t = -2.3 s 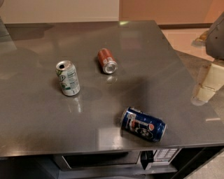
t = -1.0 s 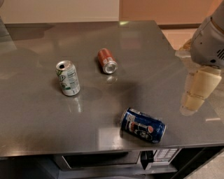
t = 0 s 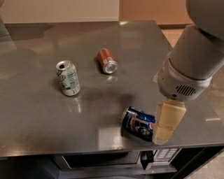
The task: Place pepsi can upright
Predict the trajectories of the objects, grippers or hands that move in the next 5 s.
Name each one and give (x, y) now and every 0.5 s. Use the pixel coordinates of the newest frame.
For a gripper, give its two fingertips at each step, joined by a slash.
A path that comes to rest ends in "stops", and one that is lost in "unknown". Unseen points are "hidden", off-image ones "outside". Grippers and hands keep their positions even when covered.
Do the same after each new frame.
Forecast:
blue Pepsi can: (144, 124) (143, 125) (144, 124) (144, 124) (143, 126) (144, 123) (142, 114) (140, 100) (137, 91) (134, 84) (133, 78)
robot gripper: (159, 142)/(155, 79) (150, 147)/(152, 85) (144, 152)/(150, 90) (141, 155)/(148, 93) (141, 152)/(149, 99) (144, 140)/(150, 108) (145, 127)/(147, 102) (145, 114)/(142, 88) (143, 104)/(137, 79) (142, 96)/(132, 72) (142, 89)/(130, 66)

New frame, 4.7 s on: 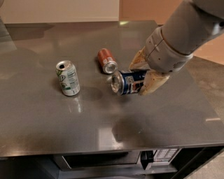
blue Pepsi can: (133, 81) (133, 77) (133, 72) (132, 64) (132, 58) (133, 57) (133, 55) (134, 53) (134, 53) (135, 56) (135, 58)
robot gripper: (141, 93)/(130, 69) (143, 87)/(129, 64) (144, 82)/(128, 59) (145, 71)/(125, 52) (146, 62)/(124, 47) (146, 60)/(123, 46) (146, 58)/(123, 45) (145, 54)/(124, 45) (141, 53)/(125, 45) (137, 54)/(125, 49) (132, 55)/(125, 54)

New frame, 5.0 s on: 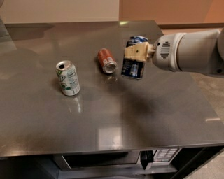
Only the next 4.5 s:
blue Pepsi can: (135, 58) (134, 62) (133, 66) (132, 68) (132, 69) (132, 70) (132, 75) (134, 79) (134, 82) (134, 85)
robot gripper: (132, 55)/(125, 54) (131, 57)/(124, 60) (132, 58)/(123, 65) (132, 60)/(123, 69) (132, 60)/(122, 70) (132, 62)/(123, 72) (133, 66)/(124, 78) (135, 70)/(126, 82) (136, 72)/(127, 85) (136, 76)/(127, 89)

